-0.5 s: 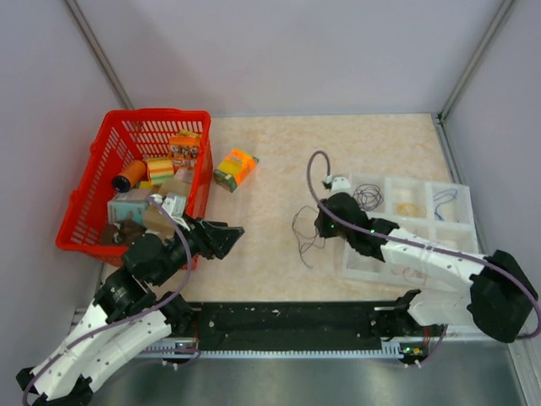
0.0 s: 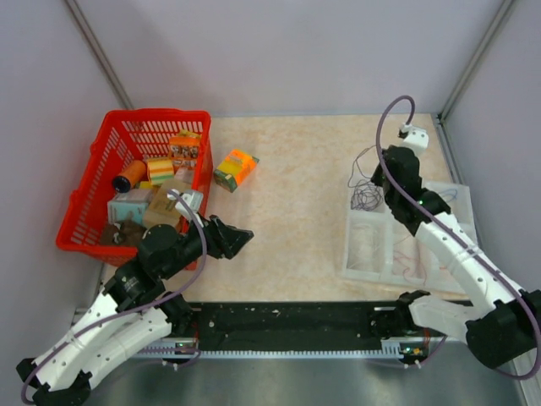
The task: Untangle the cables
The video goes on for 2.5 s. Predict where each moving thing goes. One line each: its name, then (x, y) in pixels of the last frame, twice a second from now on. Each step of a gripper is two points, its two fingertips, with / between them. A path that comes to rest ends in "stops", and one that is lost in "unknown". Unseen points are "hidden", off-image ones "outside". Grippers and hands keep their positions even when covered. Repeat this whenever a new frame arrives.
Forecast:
thin dark cable: (363, 175) (364, 198) stops
robot's left gripper: (237, 228)/(252, 232) (236, 230)/(251, 234) (248, 232)/(264, 236) stops
robot's right gripper: (382, 166)/(383, 166) (381, 204)/(382, 204) (366, 208)/(368, 208) (367, 189)/(383, 191) (360, 201)/(364, 201) (361, 197)/(370, 197)

